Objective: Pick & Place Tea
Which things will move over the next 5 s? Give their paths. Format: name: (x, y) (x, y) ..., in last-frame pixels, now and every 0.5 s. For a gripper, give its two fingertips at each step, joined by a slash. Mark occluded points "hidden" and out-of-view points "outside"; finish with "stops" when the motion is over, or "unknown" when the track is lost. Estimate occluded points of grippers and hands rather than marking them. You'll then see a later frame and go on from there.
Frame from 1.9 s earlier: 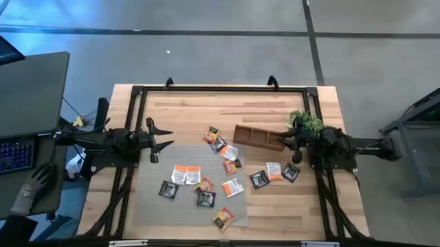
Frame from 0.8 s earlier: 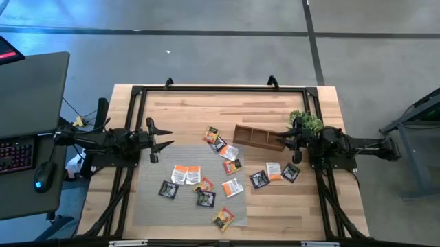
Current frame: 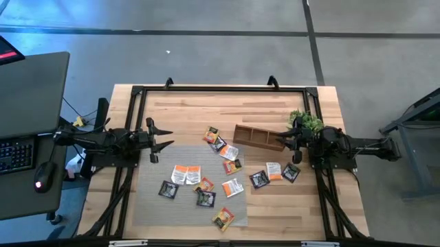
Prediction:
robot's left gripper: (173, 133)/(174, 141) (173, 133)/(174, 141) (173, 133)/(174, 141) (173, 133)/(174, 141) (173, 133)/(174, 141) (173, 133)/(174, 141) (174, 137)/(174, 145) (173, 133)/(173, 140) (172, 127)/(172, 133) (192, 125)/(196, 129) (204, 120)/(209, 123)
robot's right gripper: (276, 138)/(276, 135) (276, 138)/(276, 134) (276, 138)/(276, 134) (276, 138)/(276, 134) (276, 138)/(276, 134) (277, 134)/(277, 131) (278, 133)/(279, 129) (282, 128)/(283, 125) (277, 124)/(278, 121) (260, 122)/(261, 119) (261, 116)/(263, 112)

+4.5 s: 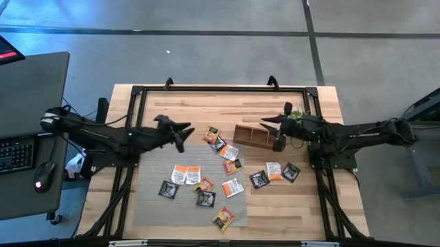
yellow and orange tea packet: (211, 134) (211, 134) (211, 134) (212, 136) (214, 138) (216, 140) stops
robot's left gripper: (192, 125)/(196, 129) (204, 120)/(209, 123) (211, 128)/(216, 131) (212, 133)/(215, 136) (216, 132)/(217, 133) (218, 132)/(219, 133) (218, 136)/(219, 136) (210, 124)/(211, 125) (190, 131)/(190, 132) (198, 133)/(199, 134) (209, 130)/(211, 135)
robot's right gripper: (260, 122)/(261, 119) (261, 116)/(263, 112) (263, 113)/(265, 110) (262, 115)/(264, 112) (262, 116)/(264, 112) (261, 118)/(263, 115) (260, 122)/(261, 119) stops

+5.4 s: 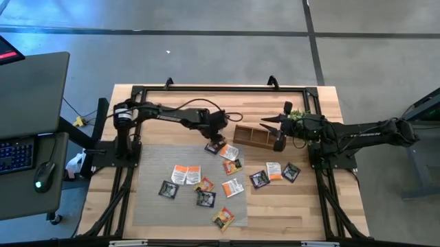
robot's left gripper: (216, 134)/(220, 140) (216, 131)/(220, 136) (213, 134)/(217, 139) (215, 135)/(215, 136) (219, 127)/(219, 127) (239, 122)/(239, 122) (242, 120)/(242, 120) (244, 124)/(244, 124) (244, 124)/(244, 124) (243, 125)/(244, 126) (242, 122)/(245, 128)

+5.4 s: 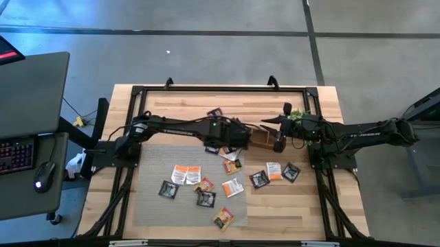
black tea packet: (213, 148) (213, 148) (213, 147) (214, 146) (214, 146) (214, 146) (220, 143) (235, 137) (250, 131) (257, 130) (259, 131)
robot's left gripper: (223, 122)/(226, 128) (203, 123)/(206, 130) (195, 136)/(198, 142) (217, 134)/(219, 140) (215, 139)/(216, 144) (214, 142)/(214, 145) (215, 142)/(215, 142) (232, 135)/(232, 135) (254, 125)/(254, 125) (263, 126)/(263, 126) (265, 129)/(265, 129)
robot's right gripper: (260, 124)/(261, 121) (262, 119)/(263, 115) (258, 130)/(259, 126) (255, 132)/(255, 128) (253, 132)/(254, 128) (253, 132)/(254, 128) (253, 132)/(254, 128) (253, 132)/(254, 128) (270, 128)/(271, 124) (281, 125)/(282, 121) (279, 126)/(280, 122)

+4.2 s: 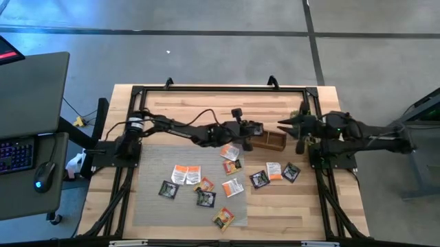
robot's left gripper: (258, 124)/(258, 124) (265, 127)/(265, 127) (265, 129)/(265, 129) (260, 122)/(260, 125) (262, 121)/(264, 127) (237, 114)/(239, 121) (217, 120)/(219, 126) (196, 127)/(198, 133) (178, 160)/(181, 166) (175, 176)/(179, 180) (171, 178)/(175, 182)

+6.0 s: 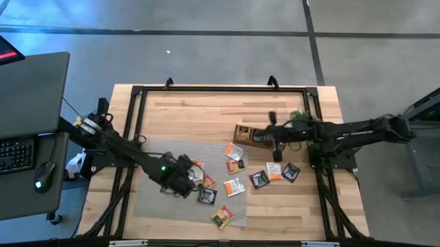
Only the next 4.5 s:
robot's left gripper: (187, 169)/(188, 170) (219, 148)/(220, 149) (226, 124)/(227, 125) (231, 123)/(231, 123) (231, 122)/(232, 123) (229, 121)/(230, 121) (230, 119)/(231, 120) (234, 121)/(235, 121) stops
robot's right gripper: (251, 141)/(250, 137) (236, 146)/(235, 142) (235, 135)/(236, 131) (235, 129)/(236, 126) (236, 126)/(236, 126) (237, 124)/(238, 123) (236, 127)/(238, 122) (236, 125)/(238, 120) (236, 125)/(237, 124) (237, 125)/(237, 125)

